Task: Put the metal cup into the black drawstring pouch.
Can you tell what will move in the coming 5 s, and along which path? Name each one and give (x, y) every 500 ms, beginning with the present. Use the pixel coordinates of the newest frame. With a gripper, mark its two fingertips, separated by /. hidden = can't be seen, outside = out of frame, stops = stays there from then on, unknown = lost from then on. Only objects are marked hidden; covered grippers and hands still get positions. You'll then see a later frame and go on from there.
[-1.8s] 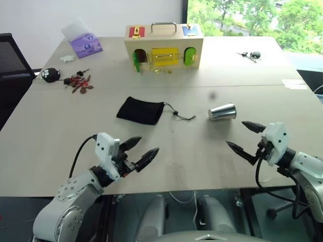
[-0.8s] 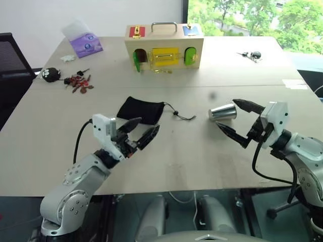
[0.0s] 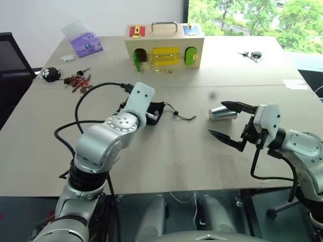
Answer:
black drawstring pouch: (141, 111) (136, 109) (133, 108) (130, 106) (129, 105) (127, 104) (125, 104) (126, 106) (139, 109) (144, 112) (146, 114)
metal cup: (223, 112) (223, 112) (223, 112) (223, 112) (223, 112) (223, 112) (223, 112) (223, 112) (223, 112) (223, 112) (208, 113)
left gripper: (132, 102)/(157, 112) (131, 101)/(152, 110) (125, 100)/(142, 105) (118, 99)/(132, 100) (114, 102)/(127, 94) (112, 101)/(125, 93) (111, 100)/(124, 92) (107, 102)/(120, 94) (137, 107)/(142, 108) (146, 110)/(148, 113) (148, 111)/(150, 115)
right gripper: (221, 102)/(207, 130) (217, 101)/(203, 128) (215, 102)/(202, 129) (213, 103)/(201, 130) (212, 104)/(200, 130) (213, 103)/(200, 130) (213, 103)/(200, 129) (211, 102)/(198, 130) (238, 100)/(223, 118) (237, 104)/(223, 115) (217, 113)/(210, 120)

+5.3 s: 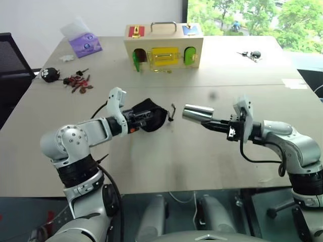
black drawstring pouch: (147, 115) (149, 115) (144, 120) (137, 116) (134, 112) (139, 113) (137, 110) (136, 116) (142, 118) (163, 121) (164, 121)
metal cup: (198, 114) (176, 121) (168, 122) hidden hidden hidden hidden (137, 118) (138, 120) hidden hidden
left gripper: (150, 111)/(152, 115) (156, 112)/(158, 116) (159, 117)/(161, 121) (157, 111)/(159, 115) (150, 108)/(152, 112) (142, 106)/(145, 109) (133, 100)/(136, 102) (129, 106)/(131, 109) (138, 102)/(141, 105) (177, 79)/(183, 83) (187, 79)/(190, 83)
right gripper: (203, 119)/(201, 123) (180, 127)/(178, 131) (167, 125)/(165, 130) (143, 119)/(142, 124) (147, 107)/(143, 118) (168, 93)/(159, 116) (170, 102)/(161, 121) (156, 105)/(152, 116) (170, 89)/(169, 93) (178, 56)/(176, 60) (176, 56)/(175, 60)

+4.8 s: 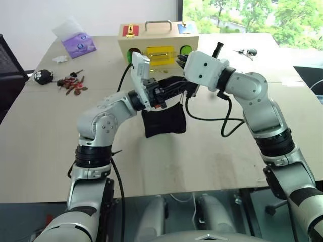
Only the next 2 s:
black drawstring pouch: (164, 120) (165, 121) (167, 121) (170, 121) (172, 121)
left gripper: (186, 77)/(190, 82) (188, 81)/(191, 85) (168, 92)/(177, 97) (149, 103)/(163, 110) (128, 122)/(146, 129)
right gripper: (177, 56)/(176, 60) (175, 55)/(173, 60) (201, 77)/(194, 87) (227, 99)/(216, 113) (248, 120)/(234, 139)

